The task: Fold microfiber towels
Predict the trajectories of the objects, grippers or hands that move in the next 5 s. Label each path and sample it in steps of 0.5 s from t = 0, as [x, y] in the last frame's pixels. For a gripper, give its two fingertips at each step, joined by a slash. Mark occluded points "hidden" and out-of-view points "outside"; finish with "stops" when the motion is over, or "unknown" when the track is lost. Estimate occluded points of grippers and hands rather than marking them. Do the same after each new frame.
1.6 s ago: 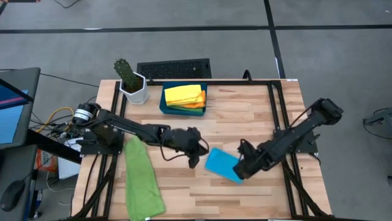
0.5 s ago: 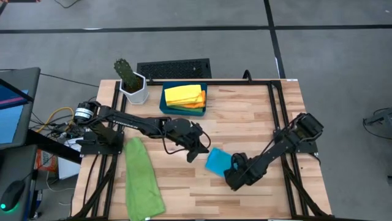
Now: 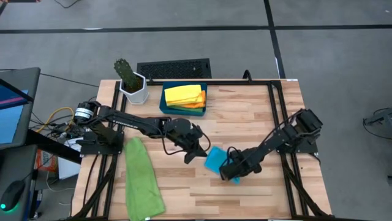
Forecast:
blue microfiber towel: [224, 165] [212, 140] [201, 116] [187, 95] [168, 79] [182, 91] [186, 93] stops
robot's left gripper: [207, 155]/[207, 155] [191, 154]/[191, 154] [171, 122]/[171, 122] [168, 114]/[168, 114] [166, 109]/[166, 109] [166, 110]/[166, 110] [166, 109]/[166, 109] [165, 111]/[165, 111] [161, 120]/[161, 120] [156, 144]/[156, 144] [139, 201]/[139, 202]
robot's right gripper: [235, 171]/[238, 171] [223, 151]/[224, 151] [213, 128]/[213, 128] [198, 90]/[198, 90] [176, 80]/[176, 80] [193, 94]/[193, 93] [197, 96]/[200, 93] [201, 90]/[206, 85] [189, 92]/[193, 87] [194, 87]/[197, 82] [219, 90]/[222, 84]

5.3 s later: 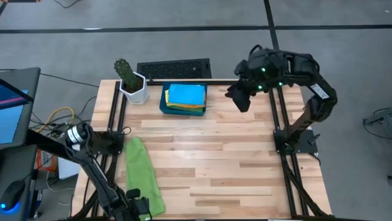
green microfiber towel: [142, 182] [142, 182] [141, 182] [137, 179] [174, 157] [211, 134] [208, 132] [205, 129] [204, 129] [204, 129] [203, 132]
robot's left gripper: [140, 214]/outside [141, 212]/outside [138, 211]/[138, 212] [147, 172]/[147, 172] [195, 143]/[195, 143] [208, 110]/[208, 110] [194, 112]/[194, 112] [192, 109]/[192, 109] [191, 106]/[191, 106] [190, 107]/[190, 107] [186, 112]/[187, 112]
robot's right gripper: [226, 95]/[228, 90] [225, 107]/[227, 102] [223, 108]/[225, 103] [229, 130]/[231, 125] [235, 151]/[238, 147] [235, 153]/[241, 149] [226, 150]/[234, 143] [215, 142]/[221, 135] [214, 140]/[220, 134] [218, 137]/[222, 133] [222, 136]/[222, 136]

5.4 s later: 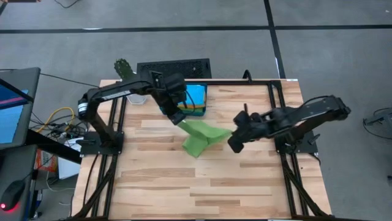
green microfiber towel: [202, 136] [208, 125] [198, 101] [187, 131] [185, 138] [183, 145] stops
robot's left gripper: [179, 120]/[179, 120] [178, 105]/[178, 105] [169, 92]/[169, 92] [173, 127]/[173, 127] [175, 124]/[175, 124] [173, 126]/[173, 126] stops
robot's right gripper: [233, 134]/[233, 134] [234, 101]/[234, 101] [242, 86]/[242, 86] [237, 134]/[238, 133] [199, 156]/[203, 148] [196, 152]/[200, 141] [191, 146]/[192, 135] [192, 142]/[193, 132] [190, 143]/[189, 134] [188, 143]/[187, 136] [189, 137]/[189, 133]

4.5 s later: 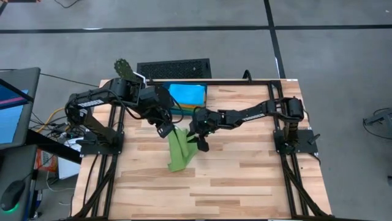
green microfiber towel: [183, 148] [183, 148] [183, 148] [183, 148] [183, 148] [183, 148] [193, 132] [206, 117] [204, 133] [203, 150] [203, 159]
robot's left gripper: [171, 126]/[171, 126] [171, 126]/[171, 126] [171, 126]/[171, 126] [171, 126]/[171, 126] [171, 126]/[171, 126] [171, 126]/[171, 126] [172, 121]/[172, 121] [175, 97]/[175, 97] [174, 130]/[174, 131] [176, 175]/[176, 175] [170, 176]/[170, 176]
robot's right gripper: [188, 143]/[187, 136] [189, 137]/[189, 133] [188, 139]/[186, 130] [187, 142]/[184, 134] [186, 142]/[184, 138] [190, 137]/[190, 137] [212, 108]/[212, 108] [238, 76]/[238, 76] [240, 122]/[240, 122] [234, 177]/[234, 177] [230, 179]/[230, 179]

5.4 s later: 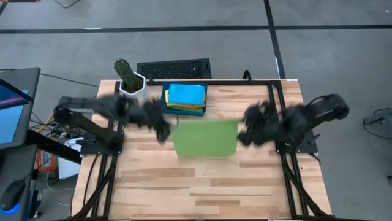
green microfiber towel: [205, 138] [200, 101] [202, 143] [202, 158] [223, 116] [225, 124] [222, 144] [224, 149] stops
robot's left gripper: [171, 130]/[171, 130] [165, 92]/[165, 92] [167, 158]/[167, 158] [167, 187]/[167, 187] [159, 111]/[159, 111] [163, 106]/[163, 106] [197, 143]/[199, 149] [211, 159]/[213, 167] [218, 152]/[219, 161] [208, 152]/[209, 161] [216, 159]/[216, 168]
robot's right gripper: [241, 124]/[241, 124] [251, 91]/[251, 91] [243, 157]/[243, 157] [233, 186]/[233, 186] [257, 89]/[257, 89] [245, 103]/[245, 103] [242, 152]/[242, 152] [241, 164]/[241, 164] stops

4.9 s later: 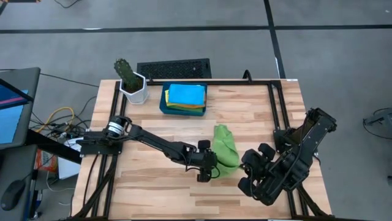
green microfiber towel: [224, 152] [223, 151] [222, 149] [220, 144] [217, 125] [213, 124] [207, 134] [206, 130] [206, 119] [208, 117] [210, 127]
robot's left gripper: [215, 158]/[215, 167] [216, 159]/[216, 167] [216, 164]/[216, 164] [196, 152]/[196, 152] [184, 102]/[184, 102] [178, 111]/[178, 111] [177, 112]/[177, 112] [178, 111]/[178, 111] [178, 106]/[178, 106] [172, 93]/[172, 93] [173, 148]/[173, 148]
robot's right gripper: [241, 166]/[241, 165] [242, 167]/[242, 166] [242, 166]/[242, 166] [236, 147]/[236, 147] [247, 103]/[247, 103] [245, 119]/[245, 118] [235, 138]/[235, 138] [231, 114]/[231, 114] [229, 110]/[229, 110] [238, 98]/[238, 98] [239, 161]/[239, 161]

